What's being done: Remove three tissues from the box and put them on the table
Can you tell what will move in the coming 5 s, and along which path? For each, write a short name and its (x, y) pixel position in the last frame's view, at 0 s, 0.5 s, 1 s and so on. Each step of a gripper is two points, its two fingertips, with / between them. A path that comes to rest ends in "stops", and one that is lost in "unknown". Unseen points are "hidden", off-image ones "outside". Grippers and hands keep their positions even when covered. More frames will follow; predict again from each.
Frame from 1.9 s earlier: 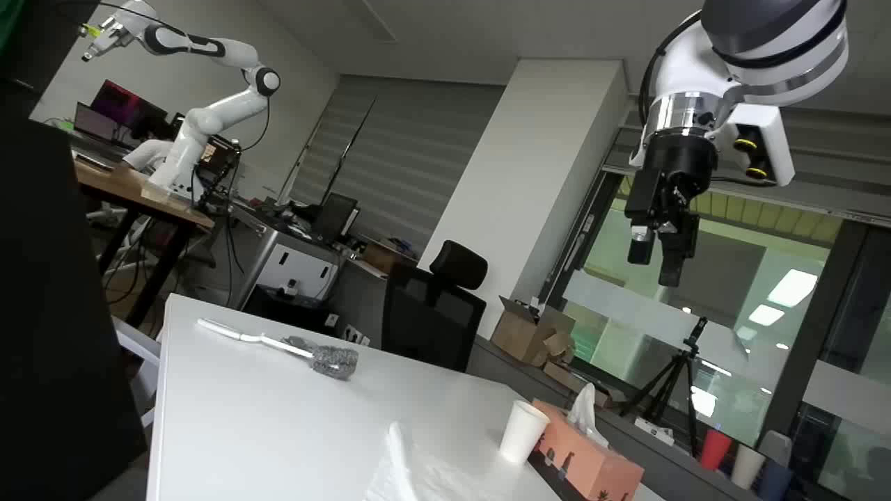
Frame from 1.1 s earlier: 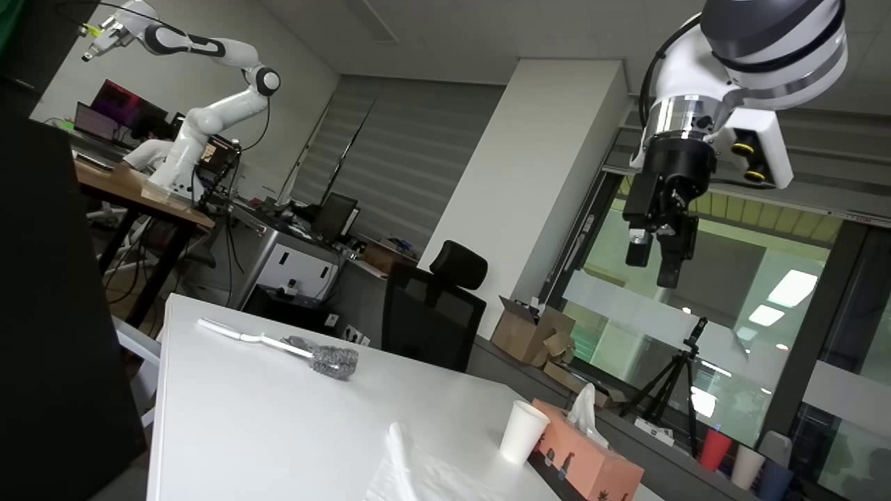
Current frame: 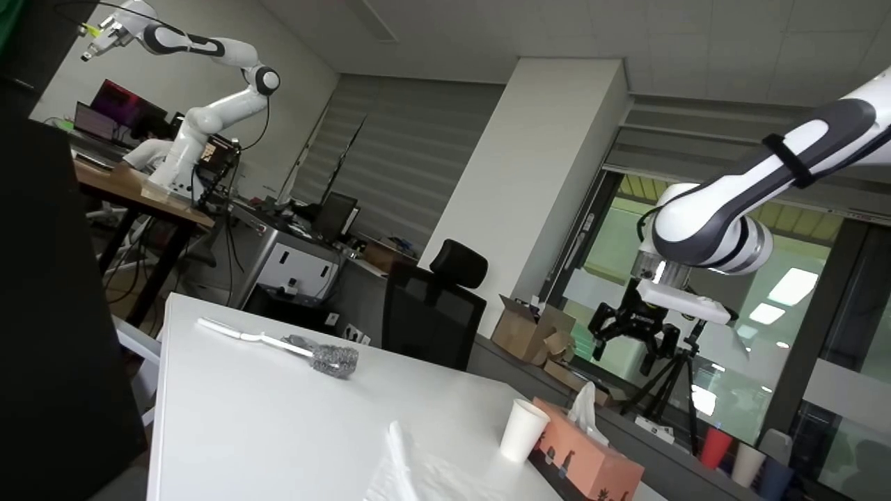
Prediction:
white tissue: (586, 416) (586, 416) (586, 416) (586, 416) (585, 418) (585, 420) (559, 402) (532, 383) (492, 387) (446, 436) (422, 476)
gripper: (641, 373)/(598, 360) (632, 405)/(588, 388) (630, 404)/(587, 386) (617, 413)/(574, 397) (593, 411)/(569, 402) (585, 406)/(582, 405) (577, 384)/(577, 384) (547, 339)/(547, 339) (495, 358)/(495, 358) (473, 434)/(471, 435) (482, 479)/(459, 490)

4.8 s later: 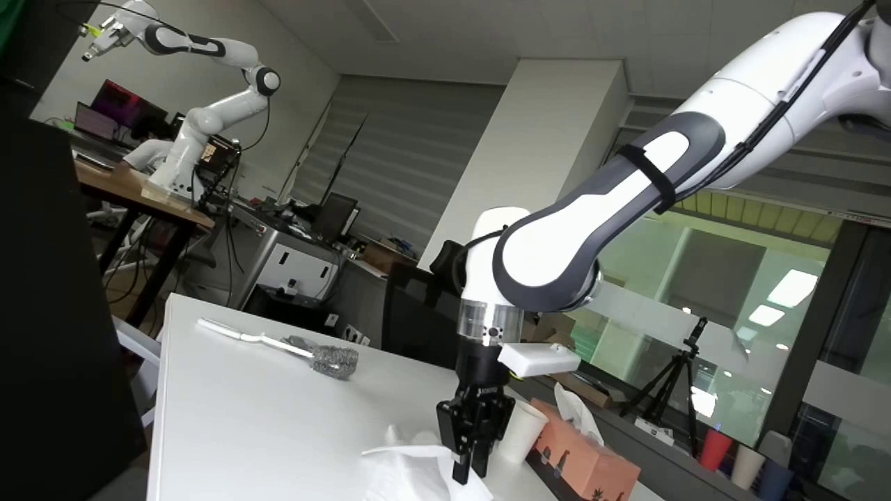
white tissue: (576, 416) (576, 416) (576, 416) (576, 416) (576, 416) (577, 416) (578, 416) (579, 416) (580, 416) (565, 416) (532, 415)
gripper: (476, 471)/(461, 478) (496, 472)/(463, 489) (543, 449)/(507, 459) (550, 434)/(518, 446) (565, 410)/(538, 426) (569, 385)/(540, 400) (577, 374)/(547, 390) (587, 382)/(561, 395) (584, 393)/(574, 398) (568, 390)/(568, 390) (543, 353)/(542, 353)

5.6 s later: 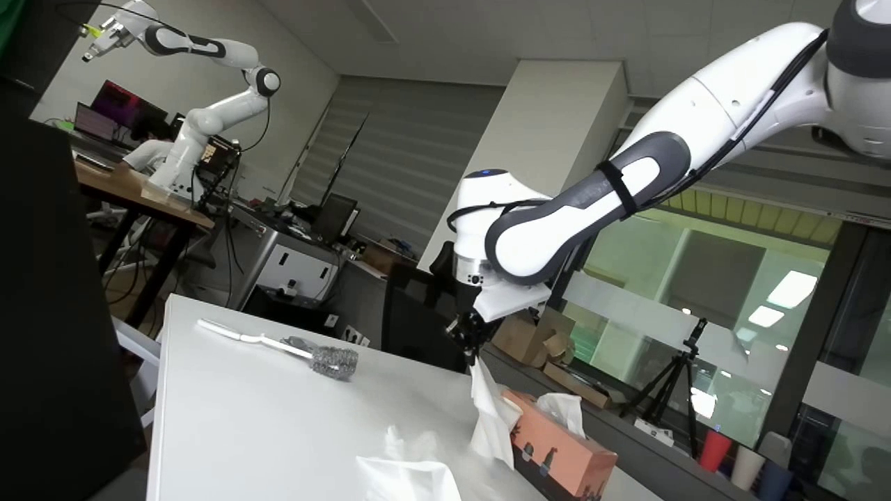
white tissue: (491, 415) (439, 450) (408, 464) (401, 462) stops
white tissue: (561, 412) (561, 412) (561, 412) (561, 412) (561, 412) (561, 412) (561, 412) (561, 412) (561, 412) (560, 406) (530, 415)
gripper: (471, 360)/(471, 360) (417, 429)/(417, 429) (390, 459)/(387, 462) (391, 438)/(368, 453) (469, 369)/(438, 377) (545, 373)/(518, 385) (587, 387)/(559, 396) (593, 393)/(561, 395) (578, 402)/(561, 401) (564, 395)/(563, 395) (525, 347)/(525, 347)

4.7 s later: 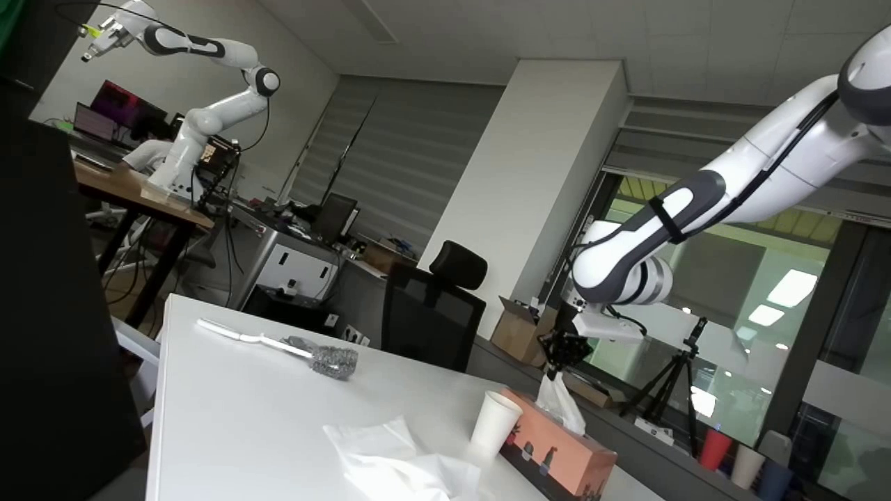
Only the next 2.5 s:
white tissue: (560, 402) (504, 427) (448, 451) (422, 468) (417, 469) (405, 469)
orange tissue box: (554, 448) (541, 444) (527, 440) stops
white paper cup: (496, 423) (483, 421) (471, 418) stops
gripper: (552, 377)/(552, 377) (490, 329)/(490, 329) (410, 387)/(409, 387) (390, 484)/(381, 492) (402, 436)/(377, 451) (460, 357)/(431, 357)

